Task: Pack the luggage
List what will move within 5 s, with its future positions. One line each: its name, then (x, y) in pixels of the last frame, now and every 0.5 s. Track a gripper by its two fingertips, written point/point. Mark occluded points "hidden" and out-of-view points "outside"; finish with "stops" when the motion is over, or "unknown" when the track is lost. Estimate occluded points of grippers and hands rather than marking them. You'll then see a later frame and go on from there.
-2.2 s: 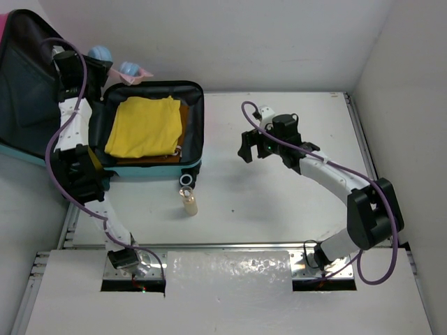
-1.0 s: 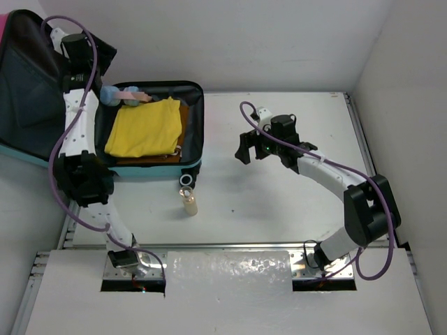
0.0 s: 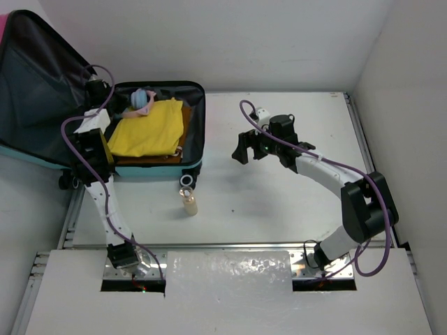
beige pump bottle: (189, 202) (189, 202) (189, 202) (189, 202) (189, 199) (189, 170) (191, 118) (189, 144) stops
robot's left gripper: (134, 99)/(134, 99) (125, 96)/(135, 82) (112, 91)/(128, 73) (89, 124)/(110, 106) (100, 152)/(122, 136) (97, 150)/(119, 134) (95, 151)/(116, 134) (95, 151)/(117, 134) (55, 101)/(78, 77) outside/(7, 101) outside
robot's right gripper: (233, 155)/(250, 147) (232, 156)/(249, 148) (218, 161)/(234, 150) (198, 211)/(208, 190) (182, 208)/(192, 190) (182, 189)/(188, 183) (177, 103)/(184, 101) (177, 133)/(194, 127) (206, 105)/(228, 97) (227, 144)/(248, 132) (217, 146)/(236, 135)

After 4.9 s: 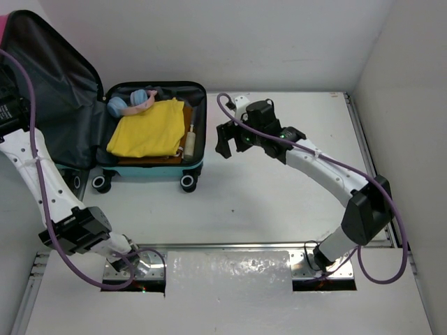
pink and teal suitcase: (100, 112) (110, 105) (144, 117) (154, 121) (156, 120) (174, 120) (212, 119) (227, 117) (228, 117) (228, 117) (222, 117)
robot's left gripper: outside (12, 115)/(15, 113) (212, 113)/(222, 113) (80, 77)/(106, 55) (75, 158)/(90, 139) (113, 162)/(126, 144) (190, 189)/(211, 180) (125, 92)/(141, 73) (142, 98)/(156, 84) (157, 99)/(169, 87) (158, 115)/(167, 100)
robot's right gripper: (218, 147)/(237, 137) (220, 147)/(239, 137) (238, 155)/(260, 146) (251, 148)/(275, 145) (229, 160)/(249, 157) (239, 139)/(261, 134) (310, 114)/(334, 113) (315, 120)/(341, 126) (316, 114)/(341, 120) (303, 161)/(327, 167) (273, 122)/(295, 124)

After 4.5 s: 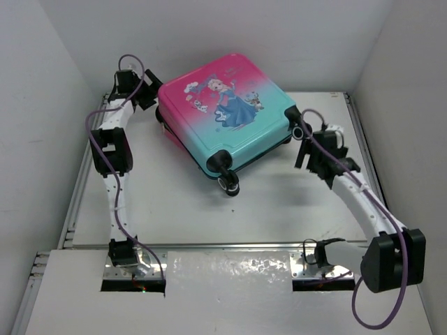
pink and teal suitcase: (228, 117) (222, 117) (215, 117) (220, 119) (224, 119) (227, 119) (229, 119) (230, 119) (234, 119) stops
robot's left gripper: (157, 99)/(169, 87) (158, 115)/(167, 100) (157, 138)/(162, 122) (152, 168)/(162, 148) (148, 161)/(161, 142) (154, 151)/(170, 136) (155, 151)/(171, 136) (155, 151)/(171, 136) (159, 152)/(175, 137) (154, 148)/(169, 133) (171, 145)/(177, 136)
robot's right gripper: (302, 161)/(327, 167) (273, 122)/(295, 124) (268, 118)/(289, 119) (278, 108)/(299, 106) (305, 93)/(331, 96) (259, 178)/(275, 175) (249, 171)/(259, 170) (260, 169)/(260, 169) (280, 165)/(280, 165) (281, 162)/(281, 162) (277, 163)/(277, 163)

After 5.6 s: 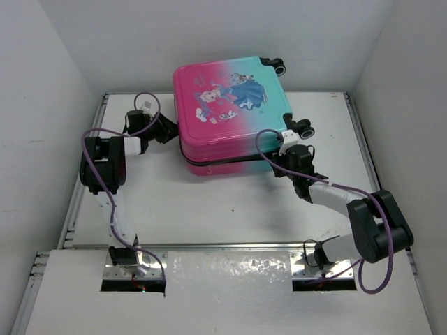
pink and teal suitcase: (234, 116) (235, 112) (239, 107) (242, 102) (242, 101) (242, 101) (241, 101) (239, 100) stops
robot's left gripper: (182, 132)/(184, 129) (183, 124)/(184, 122) (185, 118)/(187, 117) (189, 112)/(190, 111) (188, 112)/(190, 110) (189, 112)/(190, 110) (188, 111)/(189, 109) (184, 106)/(186, 105) stops
robot's right gripper: (271, 163)/(271, 163) (270, 160)/(270, 160) (288, 150)/(288, 150) (290, 141)/(290, 141) (289, 141)/(289, 141) (291, 140)/(291, 140) (327, 110)/(327, 110) (289, 143)/(301, 141) (272, 145)/(283, 142) (275, 146)/(285, 141) (278, 147)/(290, 138)

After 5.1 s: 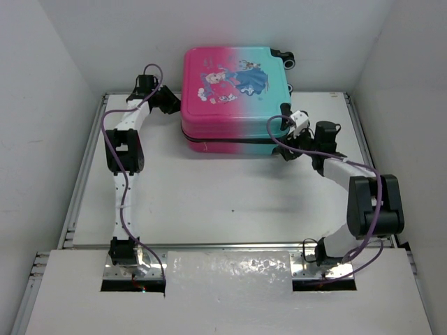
pink and teal suitcase: (237, 100) (237, 100) (237, 100) (239, 100) (239, 100) (241, 100) (241, 100) (235, 99) (221, 101) (211, 103) (216, 101)
robot's left gripper: (183, 106)/(184, 105) (183, 106)/(184, 104) (183, 106)/(184, 105) (184, 107)/(185, 105) (184, 107)/(185, 106) (185, 108)/(186, 106) (185, 108)/(187, 107) (114, 105)/(124, 85) (208, 138)/(224, 129) (217, 149)/(227, 144) (220, 144)/(230, 139)
robot's right gripper: (277, 147)/(290, 138) (279, 145)/(283, 142) (282, 144)/(282, 144) (285, 143)/(285, 143) (287, 142)/(287, 142) (290, 141)/(290, 141) (290, 140)/(290, 140) (278, 141)/(278, 141) (264, 145)/(264, 145) (244, 149)/(244, 149) (253, 148)/(256, 146)

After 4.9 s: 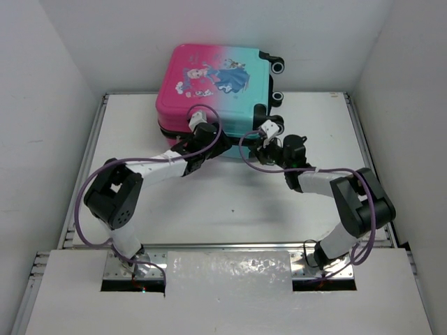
pink and teal suitcase: (216, 101) (218, 100) (219, 100) (219, 100) (220, 100) (221, 99) (222, 99) (217, 100) (192, 105) (166, 108) (166, 108)
robot's left gripper: (218, 145)/(228, 140) (223, 139)/(234, 135) (223, 139)/(234, 135) (224, 138)/(234, 135) (225, 138)/(235, 135) (225, 138)/(236, 134) (225, 138)/(235, 134) (204, 143)/(223, 135) (197, 141)/(219, 133) (180, 157)/(202, 148) (184, 157)/(198, 151)
robot's right gripper: (251, 145)/(251, 145) (264, 149)/(272, 144) (262, 146)/(277, 138) (261, 145)/(267, 142) (265, 145)/(265, 145) (279, 138)/(279, 138) (280, 124)/(280, 124) (272, 110)/(272, 110) (228, 136)/(228, 136) (198, 152)/(198, 152) (226, 130)/(226, 130)

